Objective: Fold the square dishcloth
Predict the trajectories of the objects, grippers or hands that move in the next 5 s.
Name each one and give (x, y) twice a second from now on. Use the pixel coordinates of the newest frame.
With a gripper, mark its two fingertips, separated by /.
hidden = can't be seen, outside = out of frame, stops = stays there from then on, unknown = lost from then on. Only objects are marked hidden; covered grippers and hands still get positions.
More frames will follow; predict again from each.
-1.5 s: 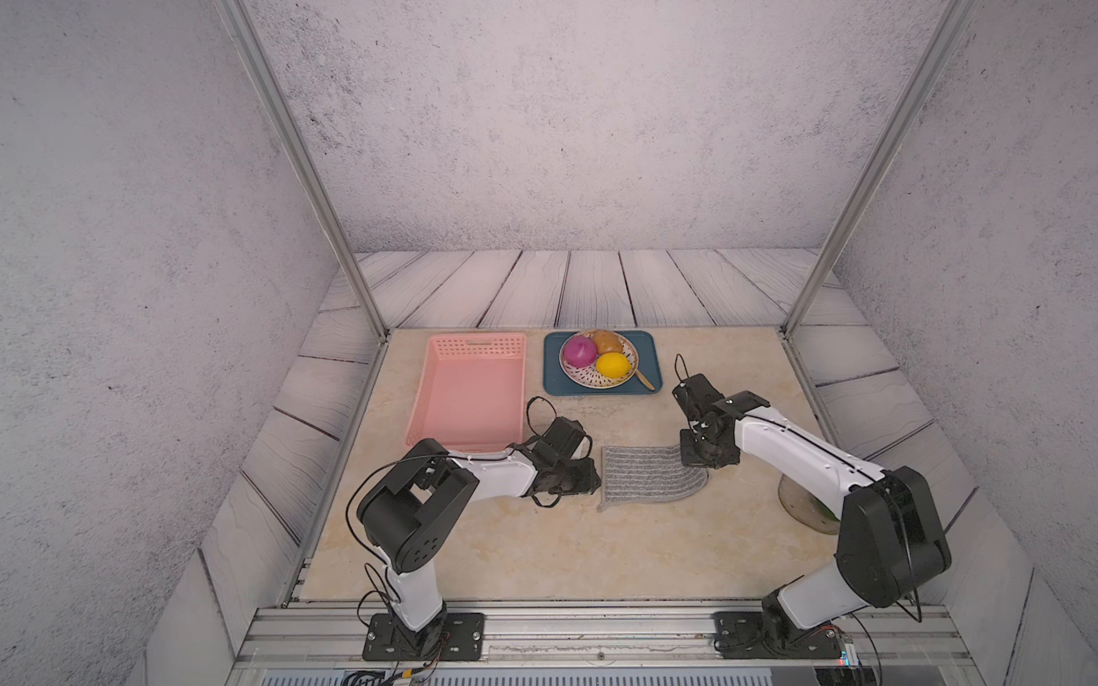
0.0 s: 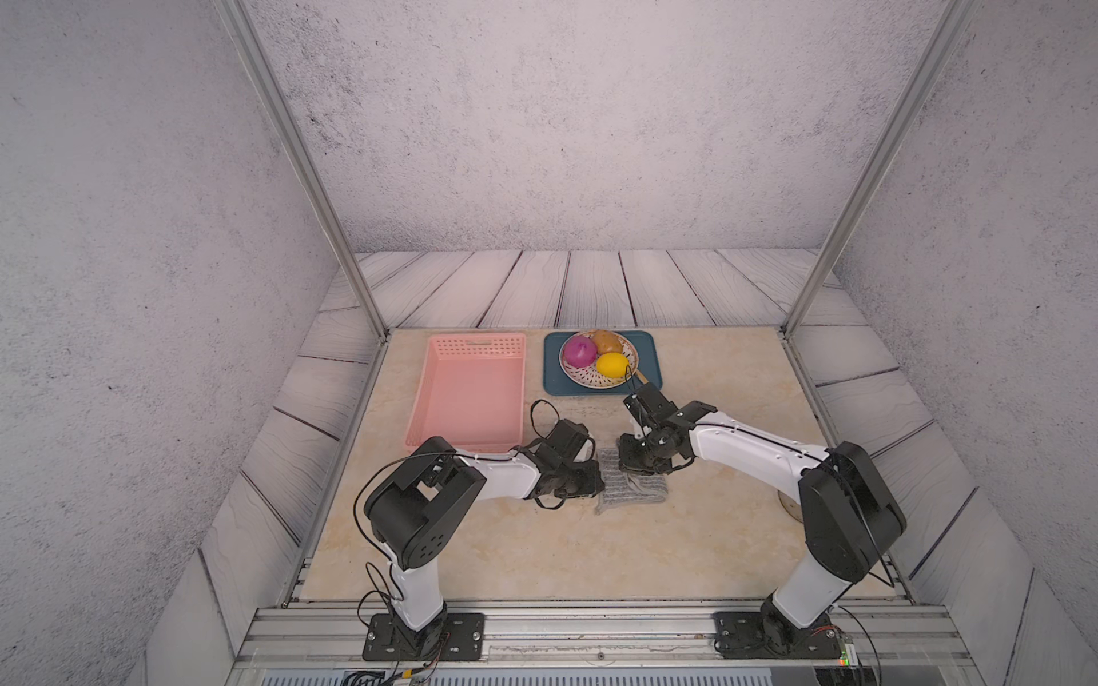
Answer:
robot's left gripper: (602, 487)/(604, 487) (601, 488)/(604, 488) (601, 488)/(605, 487) (601, 487)/(603, 487) (599, 488)/(603, 487) (586, 485)/(596, 483) (583, 464)/(594, 465) (602, 483)/(612, 485) (600, 489)/(608, 491) (599, 478)/(618, 482) (598, 450)/(612, 451)
robot's right gripper: (624, 469)/(624, 469) (617, 470)/(617, 471) (608, 473)/(609, 473) (605, 475)/(606, 475) (599, 473)/(606, 475) (609, 462)/(616, 463) (649, 474)/(654, 475) (647, 486)/(653, 487) (648, 496)/(654, 497) (651, 467)/(660, 468) (641, 433)/(649, 434)

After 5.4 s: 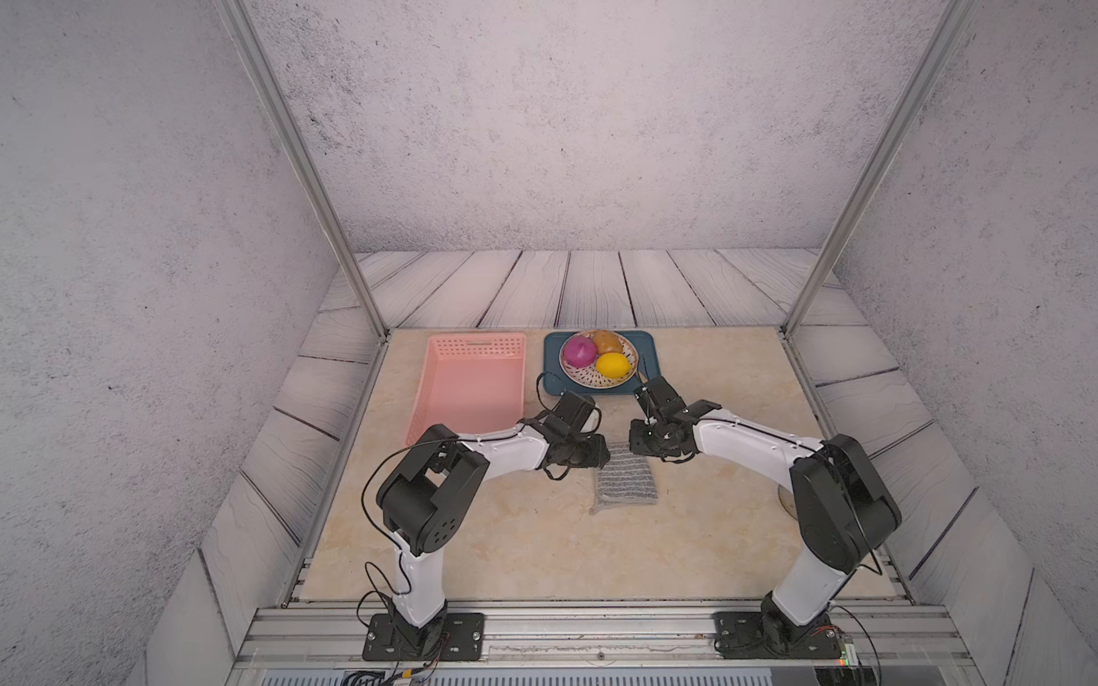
robot's left gripper: (596, 456)/(609, 457) (595, 458)/(608, 459) (595, 456)/(609, 456) (602, 463)/(614, 464) (602, 487)/(613, 488) (600, 486)/(617, 488) (599, 454)/(635, 458) (503, 409)/(546, 404) (413, 414)/(457, 401) (392, 420)/(436, 408) (417, 418)/(458, 415)
robot's right gripper: (636, 443)/(644, 444) (640, 446)/(646, 447) (641, 441)/(649, 442) (646, 448)/(652, 449) (647, 464)/(653, 465) (649, 465)/(655, 466) (662, 434)/(690, 437) (715, 407)/(764, 418) (735, 408)/(784, 419) (744, 416)/(791, 430) (743, 419)/(788, 432)

